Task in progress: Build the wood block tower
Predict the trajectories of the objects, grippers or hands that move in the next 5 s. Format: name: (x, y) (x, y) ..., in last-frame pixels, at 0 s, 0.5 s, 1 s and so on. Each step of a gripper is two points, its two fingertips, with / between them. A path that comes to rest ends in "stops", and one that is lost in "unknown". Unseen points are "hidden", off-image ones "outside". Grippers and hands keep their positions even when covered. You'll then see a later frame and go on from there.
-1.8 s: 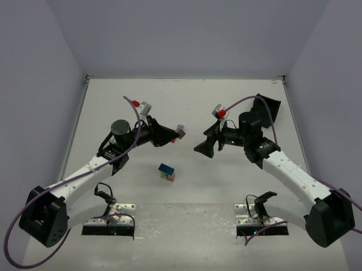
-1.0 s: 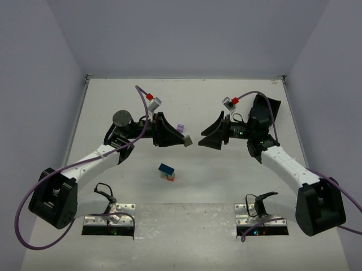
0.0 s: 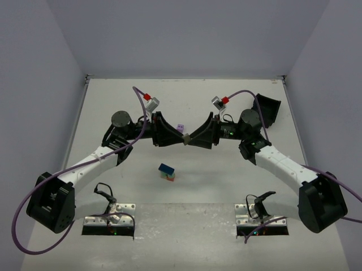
robot's left gripper: (183, 136)/(183, 139) (183, 136)/(183, 138) (182, 135)/(183, 138) (179, 130)/(184, 138) (144, 111)/(162, 111) (127, 114)/(147, 110) (126, 115)/(145, 111) (123, 118)/(143, 113) stops
robot's right gripper: (188, 142)/(189, 137) (186, 139)/(187, 135) (186, 137)/(186, 135) (186, 136)/(188, 135) (182, 141)/(187, 140) (175, 152)/(180, 151) (169, 160)/(174, 159) (162, 163)/(167, 162) stops

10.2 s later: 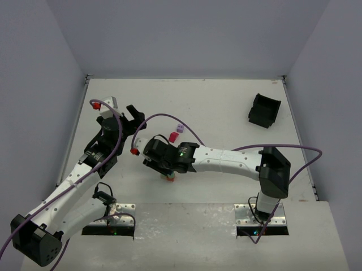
robot's left gripper: (122, 119)/(142, 114) (123, 119)/(142, 113) (123, 119)/(143, 114) (124, 120)/(144, 115) (126, 121)/(146, 117) (127, 122)/(146, 118) (127, 122)/(147, 118) (130, 122)/(149, 118) (162, 121)/(175, 127) (168, 127)/(181, 132) (169, 128)/(179, 132)
robot's right gripper: (159, 167)/(162, 161) (158, 168)/(163, 160) (151, 172)/(162, 153) (163, 138)/(180, 124) (185, 137)/(197, 123) (179, 136)/(188, 122) (179, 133)/(185, 123) (181, 134)/(183, 131) (178, 130)/(180, 125) (176, 137)/(178, 132) (176, 136)/(178, 131)

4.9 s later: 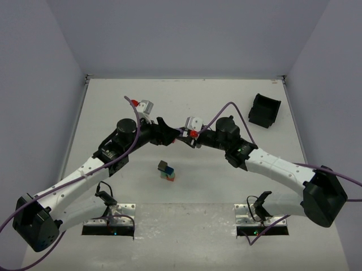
purple cube: (180, 132) (178, 130) (178, 132) (185, 117) (188, 134) (181, 153) hidden hidden hidden hidden hidden
robot's left gripper: (169, 128)/(179, 132) (174, 129)/(179, 131) (176, 130)/(179, 132) (184, 114)/(185, 120) (190, 131)/(188, 137) (185, 154)/(182, 159) (180, 161)/(177, 166) (177, 163)/(174, 168) (175, 163)/(173, 168) stops
robot's right gripper: (176, 137)/(178, 131) (176, 135)/(178, 129) (174, 140)/(180, 125) (200, 143)/(218, 132) (218, 144)/(239, 142) (225, 148)/(246, 147) (228, 149)/(249, 149) (230, 149)/(252, 149) stops

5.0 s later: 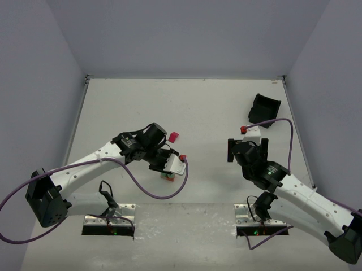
robot's left gripper: (173, 164)/(171, 169) (173, 165)/(171, 170) (174, 165)/(171, 170) (173, 166)/(170, 171) (174, 164)/(169, 173) (177, 158)/(168, 177) (183, 146)/(175, 168) (195, 88)/(205, 109) (152, 121)/(172, 122) (137, 146)/(137, 146) (148, 148)/(148, 148)
robot's right gripper: (233, 148)/(254, 149) (234, 148)/(255, 149) (234, 148)/(256, 150) (234, 148)/(256, 150) (235, 148)/(256, 150) (234, 147)/(256, 149) (233, 146)/(255, 148) (231, 145)/(252, 147) (212, 156)/(231, 152) (196, 168)/(203, 161) (183, 172)/(183, 172)

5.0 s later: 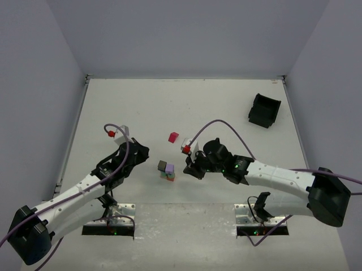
robot's left gripper: (148, 148)/(148, 148) (154, 148)/(154, 148) (158, 148)/(158, 148) (159, 148)/(159, 148) (161, 149)/(161, 149) (162, 149)/(162, 149) (162, 148)/(162, 148) (163, 149)/(163, 149) (164, 150)/(164, 150) (163, 150)/(163, 150) (161, 155)/(161, 155)
robot's right gripper: (183, 172)/(183, 172) (175, 173)/(175, 173) (174, 174)/(174, 174) stops

